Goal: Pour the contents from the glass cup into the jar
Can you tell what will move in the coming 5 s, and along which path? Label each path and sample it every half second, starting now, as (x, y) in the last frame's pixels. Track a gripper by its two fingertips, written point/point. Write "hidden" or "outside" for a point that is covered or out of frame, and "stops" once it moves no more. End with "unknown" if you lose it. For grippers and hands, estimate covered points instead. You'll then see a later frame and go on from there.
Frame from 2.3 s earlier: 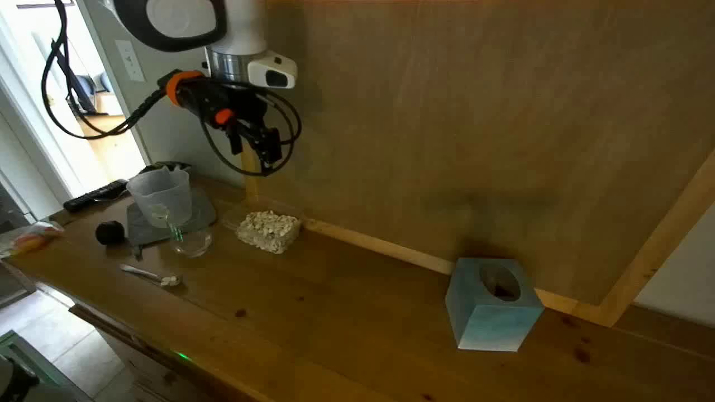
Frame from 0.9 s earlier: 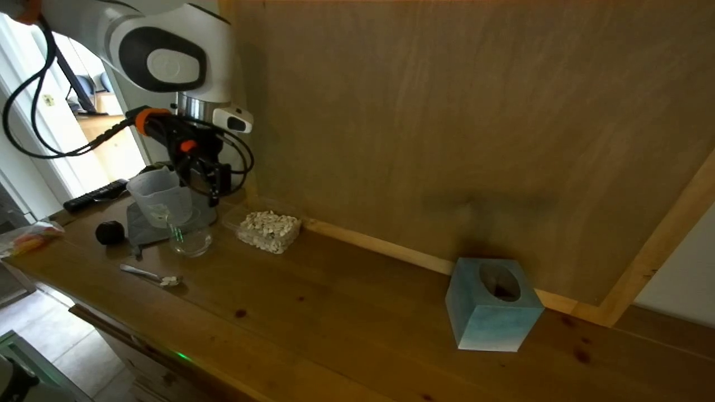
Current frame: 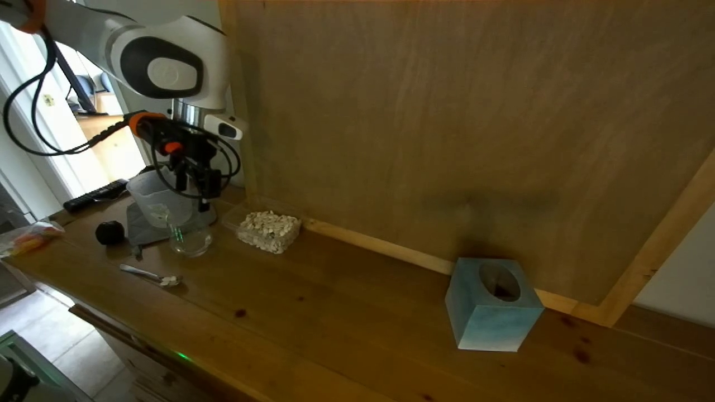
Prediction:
gripper: (204, 211)/(183, 192) (202, 205)/(183, 189) (204, 210)/(188, 192) (195, 215)/(184, 196) (189, 217)/(182, 197) (187, 216)/(184, 203) (188, 217)/(185, 203) (189, 221)/(185, 202) (188, 222)/(186, 213) stops

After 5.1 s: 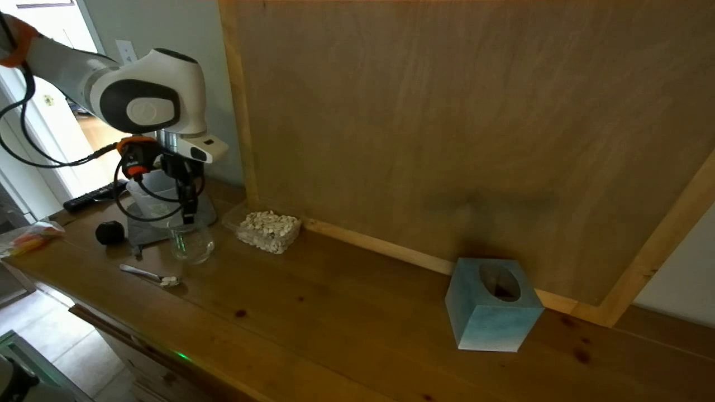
clear glass cup: (191, 239) (195, 238) (195, 229) (190, 208) (187, 186) (184, 174) (177, 169) (173, 156) (167, 144) (155, 141) (145, 140)
gripper: (190, 223)/(188, 217) (190, 223)/(190, 222) (186, 216)/(185, 216) (177, 195)/(176, 194) (172, 172)/(171, 172) (171, 166)/(170, 166) (159, 160)/(158, 160) (152, 147)/(151, 147) (145, 136)/(143, 136) (132, 134)/(130, 134) (126, 132)/(124, 132)

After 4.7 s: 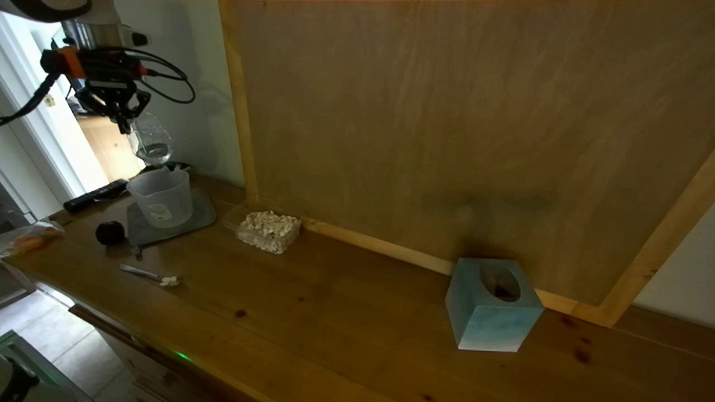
clear glass cup: (150, 140) (142, 141) (136, 147) (132, 147) (126, 146) (126, 147) (123, 146) (127, 145) (130, 143) stops
gripper: (129, 133)/(127, 133) (123, 133)/(120, 132) (119, 140)/(116, 139) (116, 141)/(114, 140) (110, 141)/(108, 140) (110, 142)/(108, 142) (106, 141)/(103, 141) (112, 139)/(110, 139) (119, 139)/(117, 138) stops

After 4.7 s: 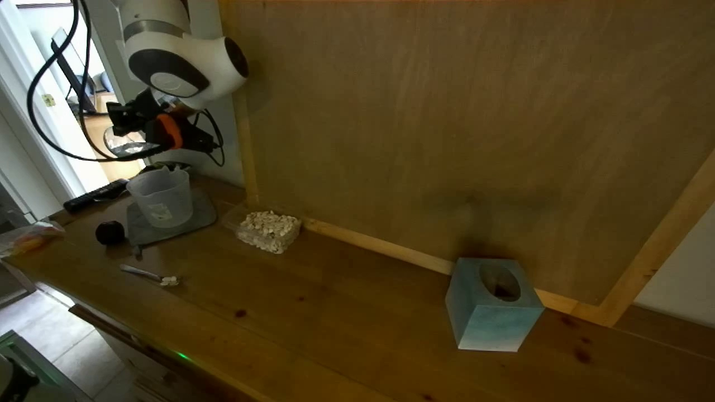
clear glass cup: (130, 140) (131, 138) (131, 135) (129, 132) (127, 128) (124, 124) (121, 122) (119, 118) (118, 117) (118, 115) (117, 111)
gripper: (119, 135)/(117, 135) (121, 136)/(119, 135) (119, 133)/(117, 132) (119, 131)/(118, 130) (118, 130)/(116, 129) (115, 127)/(113, 126) (113, 126)/(111, 126) (111, 124)/(109, 124) stops

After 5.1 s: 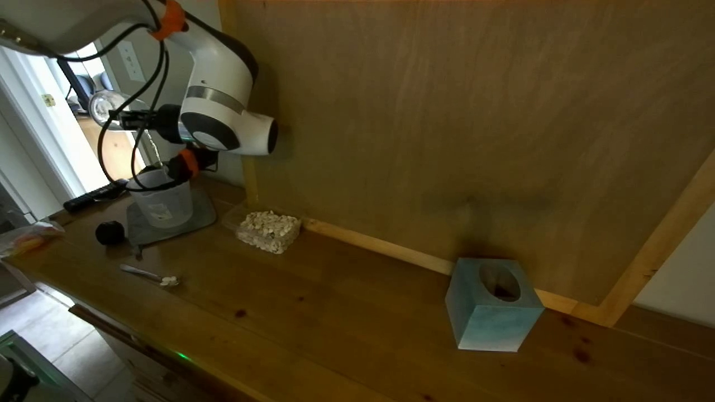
clear glass cup: (117, 111) (116, 110) (116, 110) (113, 109) (111, 109) (108, 105) (107, 103) (107, 103) (112, 107) (119, 112) (133, 118)

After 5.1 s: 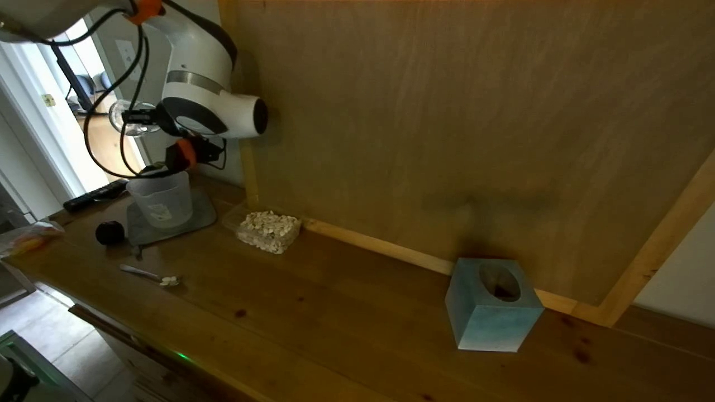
clear glass cup: (135, 118) (129, 125) (123, 132) (133, 128) (142, 124) (153, 128) (165, 135) (177, 160) (189, 191) (194, 208) (197, 218)
gripper: (126, 121)/(124, 121) (119, 122)/(117, 122) (109, 126)/(107, 126) (114, 124)/(112, 123) (129, 117)/(127, 117) (127, 114)/(125, 114) (147, 121)/(145, 121) (158, 141)/(156, 140) (173, 176)/(171, 176) (181, 200)/(179, 200) (186, 210)/(184, 209)

